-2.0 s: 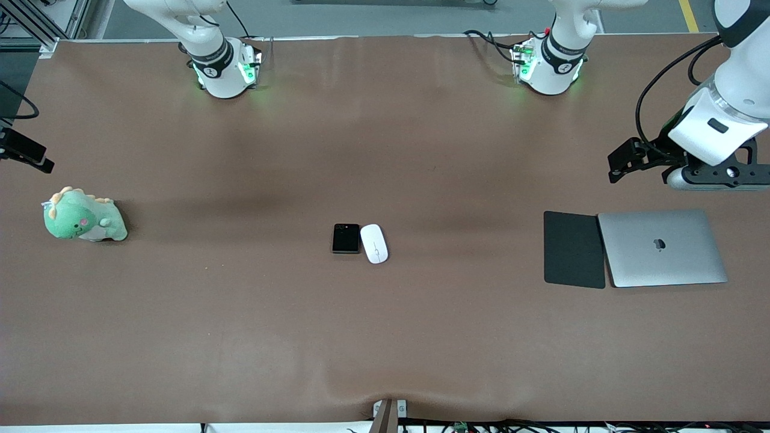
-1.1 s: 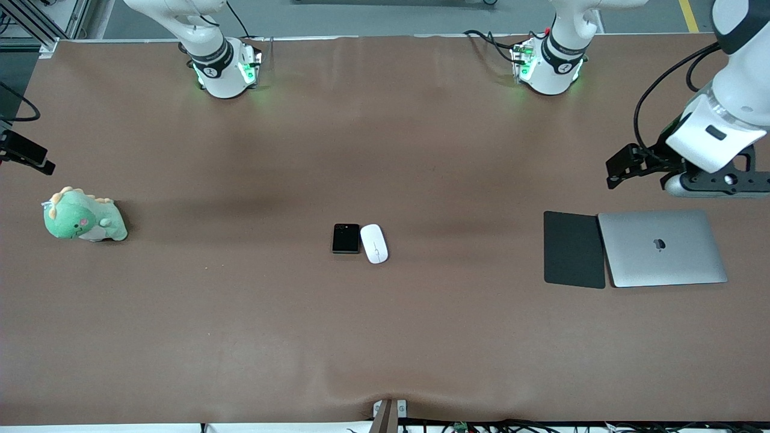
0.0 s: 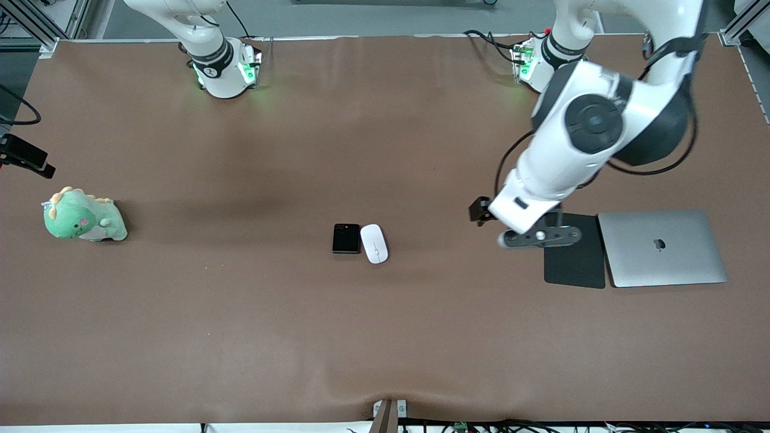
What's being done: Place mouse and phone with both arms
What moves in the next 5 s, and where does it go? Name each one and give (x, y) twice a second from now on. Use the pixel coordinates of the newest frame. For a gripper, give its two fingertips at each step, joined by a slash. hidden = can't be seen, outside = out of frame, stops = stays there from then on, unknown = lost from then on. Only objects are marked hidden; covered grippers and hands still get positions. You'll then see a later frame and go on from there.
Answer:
robot's left gripper: (481, 222)/(523, 220) (431, 235)/(469, 231) (395, 245)/(430, 240) (378, 254)/(412, 251) (365, 261)/(398, 258) (356, 257)/(388, 253) (358, 250)/(389, 245) (359, 245)/(389, 240) (362, 245)/(392, 240) (375, 238)/(395, 234) (388, 236)/(408, 232)
robot's right gripper: (0, 170)/(51, 174) (0, 171)/(51, 175) outside/(50, 175) (38, 185)/(87, 185) (113, 224)/(153, 222) (162, 233)/(201, 231) (165, 233)/(203, 230) (168, 234)/(207, 231) (198, 248)/(235, 244) (213, 246)/(249, 242) (268, 241)/(303, 239)

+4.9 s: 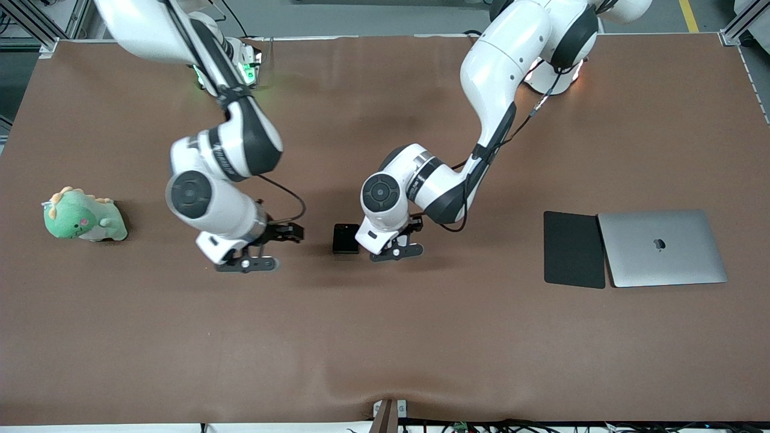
small black phone: (346, 238) (346, 238) (346, 238) (346, 238) (346, 238) (346, 238) (328, 240) (274, 246) (196, 244) (144, 233) (158, 228)
robot's left gripper: (386, 235)/(406, 231) (416, 233)/(437, 231) (485, 219)/(509, 220) (545, 231)/(568, 233) (565, 240)/(587, 243) (563, 245)/(583, 247) (561, 246)/(582, 249) (563, 246)/(584, 248) (563, 256)/(595, 260) (573, 265)/(610, 268) (580, 254)/(622, 256)
robot's right gripper: (261, 241)/(296, 239) (304, 238)/(336, 238) (326, 233)/(357, 234) (328, 240)/(359, 241) (328, 243)/(358, 244) (329, 242)/(359, 242) (332, 243)/(356, 243) (290, 250)/(317, 255) (170, 243)/(200, 246) (125, 235)/(154, 235) (145, 229)/(171, 228)

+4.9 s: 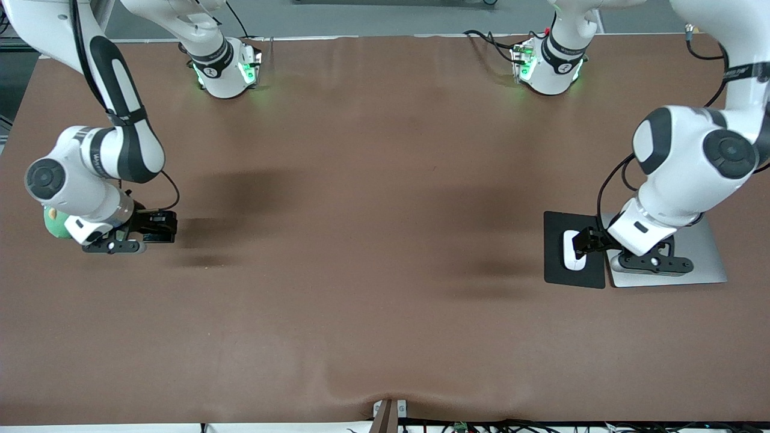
robot's left gripper: (578, 256)/(618, 259) (582, 230)/(628, 234) (595, 181)/(646, 185) (586, 167)/(636, 169) (589, 167)/(639, 169) (595, 167)/(645, 168) (606, 165)/(657, 167) (607, 159)/(658, 162) stops
robot's right gripper: (145, 231)/(172, 231) (133, 223)/(159, 223) (141, 225)/(166, 225) (148, 226)/(173, 225) (142, 228)/(166, 228) (146, 228)/(175, 228) (128, 230)/(161, 227) (90, 222)/(130, 221) (39, 180)/(85, 178) (4, 160)/(57, 159) (8, 165)/(60, 164)

